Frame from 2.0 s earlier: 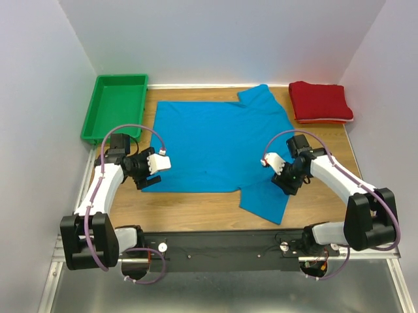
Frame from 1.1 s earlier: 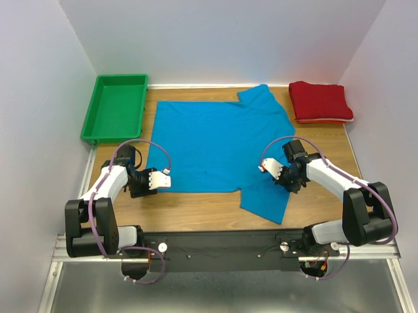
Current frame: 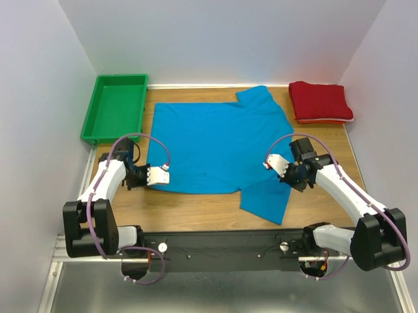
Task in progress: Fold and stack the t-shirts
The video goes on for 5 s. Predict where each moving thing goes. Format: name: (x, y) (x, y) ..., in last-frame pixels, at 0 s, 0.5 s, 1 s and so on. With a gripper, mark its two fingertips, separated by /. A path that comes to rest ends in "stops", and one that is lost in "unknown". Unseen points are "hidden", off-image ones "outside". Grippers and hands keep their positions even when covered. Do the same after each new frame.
blue t-shirt: (223, 149) (223, 149) (223, 149) (223, 146) (223, 141) (223, 136) stops
robot's left gripper: (143, 184)/(143, 184) (145, 183)/(145, 183) (145, 184)/(145, 184) (145, 182)/(145, 182) (143, 164)/(143, 164) (143, 157)/(143, 157) (144, 149)/(144, 149) (145, 150)/(145, 150) (146, 147)/(146, 147) (146, 145)/(147, 146) (149, 141)/(151, 145)
robot's right gripper: (293, 186)/(293, 186) (287, 191)/(289, 185) (287, 197)/(288, 191) (288, 189)/(288, 189) (289, 169)/(289, 169) (289, 155)/(289, 155) (288, 150)/(288, 150) (288, 149)/(288, 149) (286, 147)/(286, 147) (285, 148)/(286, 144) (290, 151)/(294, 147)

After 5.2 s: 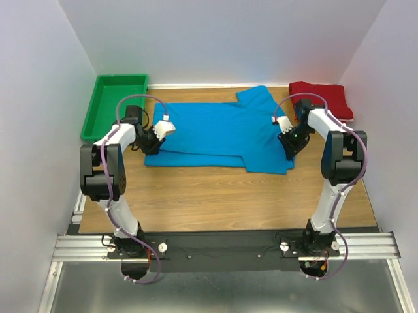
blue t-shirt: (223, 132) (224, 139) (225, 143) stops
robot's left gripper: (157, 150)/(158, 152) (158, 160)/(159, 161) (186, 150)/(187, 159) (241, 177)/(238, 185) (250, 181)/(246, 188) (252, 184)/(252, 184) (254, 168)/(254, 168) (253, 157)/(253, 157) (252, 147)/(252, 147) (236, 136)/(237, 140) (194, 146)/(196, 150)
robot's right gripper: (288, 159)/(291, 157) (291, 169)/(293, 167) (290, 175)/(296, 172) (286, 190)/(291, 188) (287, 189)/(288, 189) (285, 187)/(285, 187) (284, 168)/(284, 168) (283, 161)/(283, 161) (280, 151)/(280, 151) (278, 146)/(284, 145) (283, 160)/(285, 160)

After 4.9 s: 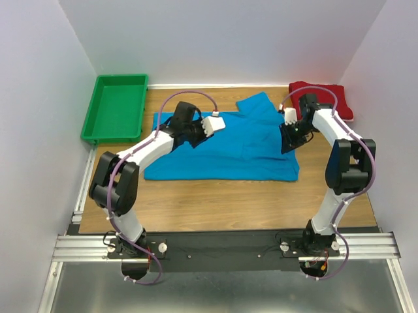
blue t-shirt: (225, 143) (225, 144) (224, 152) (222, 158) stops
robot's left gripper: (204, 136)/(206, 140) (179, 161)/(180, 165) (174, 168)/(176, 175) (154, 107)/(159, 114) (154, 112)/(158, 118) (152, 117)/(157, 124) (154, 121)/(157, 125) (157, 124)/(157, 124) (156, 124)/(156, 124) (154, 119)/(154, 119) (149, 122)/(149, 122)
robot's right gripper: (282, 153)/(285, 152) (286, 169)/(289, 168) (288, 182)/(292, 180) (275, 119)/(280, 118) (273, 128)/(279, 127) (273, 128)/(279, 127) (274, 126)/(279, 125) (275, 125)/(275, 125) (275, 122)/(275, 122) (278, 116)/(278, 116) (281, 123)/(281, 123)

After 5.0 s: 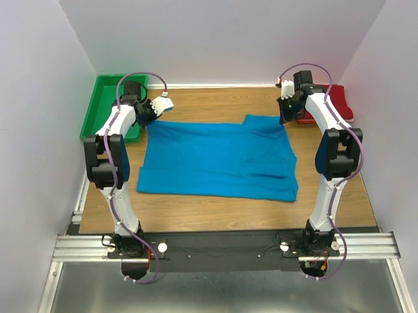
blue t-shirt: (220, 159) (219, 164) (219, 169) stops
robot's left gripper: (150, 122)/(150, 122) (146, 130)/(146, 130) (145, 145)/(145, 145) (145, 150)/(145, 150) (144, 147)/(144, 147) (144, 154)/(144, 154) (144, 150)/(145, 156) (163, 137)/(164, 143) (208, 129)/(211, 136) (241, 132)/(246, 137) (246, 136)/(250, 139)
robot's right gripper: (280, 123)/(280, 123) (283, 131)/(283, 131) (284, 150)/(284, 150) (282, 160)/(282, 160) (285, 149)/(285, 149) (285, 150)/(285, 150) (285, 155)/(289, 153) (278, 139)/(283, 137) (274, 140)/(281, 138) (273, 142)/(279, 140) (273, 141)/(276, 141)

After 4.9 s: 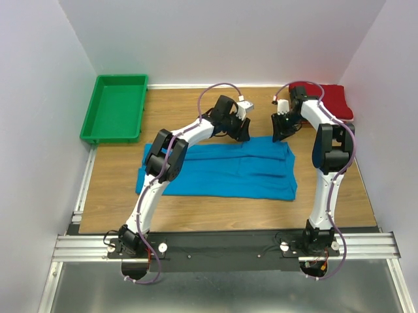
robot's left gripper: (243, 134)/(249, 139) (249, 138)/(249, 138) (255, 140)/(255, 140) (252, 166)/(252, 166) (247, 172)/(248, 175) (247, 165)/(248, 170) (251, 162)/(253, 167) (251, 164)/(253, 169) (250, 166)/(252, 171) (250, 169)/(251, 172) (249, 172)/(249, 172)
robot's right gripper: (273, 141)/(278, 140) (274, 140)/(274, 140) (278, 135)/(278, 135) (280, 160)/(280, 160) (282, 173)/(283, 173) (278, 161)/(283, 158) (274, 164)/(279, 163) (278, 179)/(279, 179) (280, 166)/(287, 165) (281, 167)/(282, 167) (283, 171)/(283, 171)

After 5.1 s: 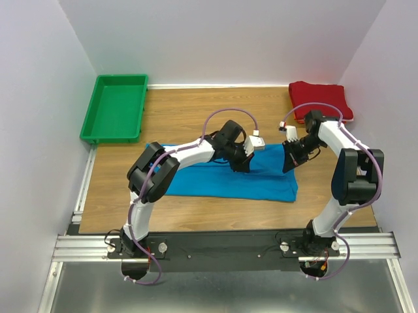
blue t-shirt: (218, 171) (218, 171) (218, 171) (218, 171) (216, 167) (212, 155) (202, 143) (206, 144) (213, 155) (222, 163) (224, 157)
robot's left gripper: (249, 171)/(249, 171) (239, 173)/(241, 183) (203, 110)/(215, 129) (187, 113)/(201, 129) (174, 121)/(187, 136) (165, 127)/(178, 140) (159, 140)/(170, 152) (168, 149)/(174, 160) (203, 183)/(204, 194) (203, 146)/(208, 158) (185, 141)/(193, 150)
robot's right gripper: (284, 171)/(284, 171) (284, 179)/(288, 177) (269, 162)/(270, 162) (265, 183)/(265, 183) (263, 176)/(268, 173) (260, 155)/(264, 152) (247, 114)/(255, 106) (256, 107)/(268, 97) (262, 122)/(274, 113) (254, 134)/(257, 132) (248, 121)/(250, 119)

